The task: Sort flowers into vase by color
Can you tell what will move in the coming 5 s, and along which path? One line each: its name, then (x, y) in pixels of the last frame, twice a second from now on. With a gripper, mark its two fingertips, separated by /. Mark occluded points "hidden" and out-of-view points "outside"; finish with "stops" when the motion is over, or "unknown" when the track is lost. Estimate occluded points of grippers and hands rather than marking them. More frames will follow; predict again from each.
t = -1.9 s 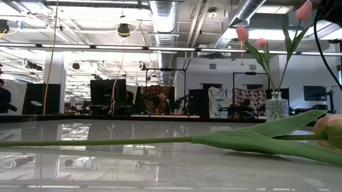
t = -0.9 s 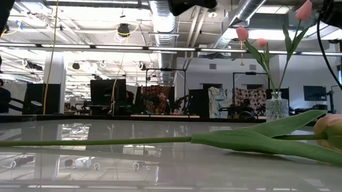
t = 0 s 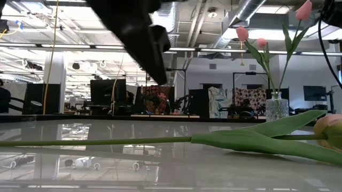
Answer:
pink tulip with green stem: (214, 139) (214, 139) (214, 139) (213, 139) (215, 135) (222, 79) hidden hidden hidden hidden hidden
robot's left gripper: (161, 82)/(151, 68) (156, 104)/(148, 91) (156, 141)/(146, 142) (143, 154)/(134, 157) (147, 146)/(147, 146) (178, 82)/(178, 82) (185, 13)/(185, 13) outside outside outside outside

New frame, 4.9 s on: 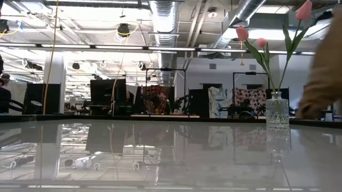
robot's left gripper: outside outside outside outside outside outside outside (172, 5)/outside (171, 8)/outside stops

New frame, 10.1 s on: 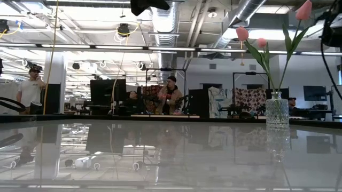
robot's left gripper: (168, 8)/outside (168, 6)/outside outside outside (116, 15)/(112, 5) (108, 32)/(105, 23) (97, 38)/(93, 29) (94, 35)/(90, 25) (94, 43)/(90, 34) (92, 64)/(89, 57) (91, 65)/(88, 58)
robot's right gripper: outside outside outside (270, 4)/(270, 4) (269, 27)/(269, 27) (274, 52)/(274, 53) (276, 59)/(276, 59) (275, 53)/(275, 53) (273, 57)/(273, 57) stops

